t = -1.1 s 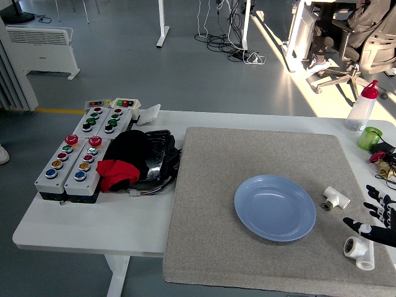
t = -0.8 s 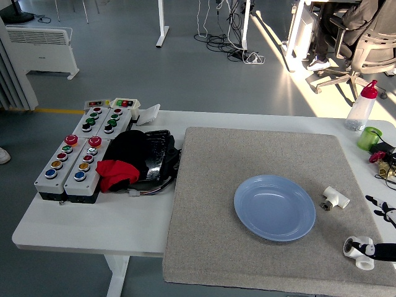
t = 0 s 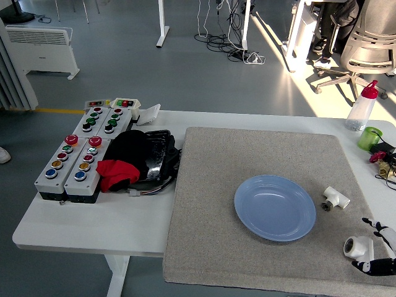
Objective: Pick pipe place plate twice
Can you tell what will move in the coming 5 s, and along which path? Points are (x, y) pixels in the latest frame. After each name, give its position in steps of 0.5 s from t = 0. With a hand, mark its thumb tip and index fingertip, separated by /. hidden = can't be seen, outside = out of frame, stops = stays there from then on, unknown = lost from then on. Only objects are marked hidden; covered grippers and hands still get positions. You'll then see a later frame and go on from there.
large white pipe tee fitting: (360, 252) (361, 247) (363, 240) (341, 216) (309, 197) (278, 188) (292, 199) stops
black and white robot hand: (353, 263)/(363, 219) (356, 261)/(359, 230) (357, 254)/(361, 223) (336, 231)/(339, 198) (306, 212)/(306, 180) (276, 202)/(272, 171) (285, 215)/(284, 176) (299, 189)/(303, 148) (337, 201)/(335, 165) (324, 212)/(324, 179) (324, 210)/(325, 185)

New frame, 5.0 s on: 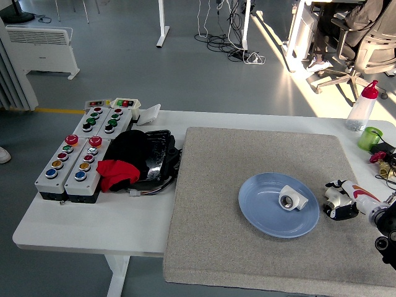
small white pipe tee with metal thread: (337, 199) (333, 189) (297, 184) (261, 198) (261, 208) stops
black and white robot hand: (324, 210)/(325, 185) (321, 200)/(318, 177) (287, 195)/(282, 172) (253, 212)/(244, 188) (256, 221)/(245, 195) (261, 211)/(252, 177) (287, 165)/(296, 128) (359, 147)/(379, 126) outside outside outside

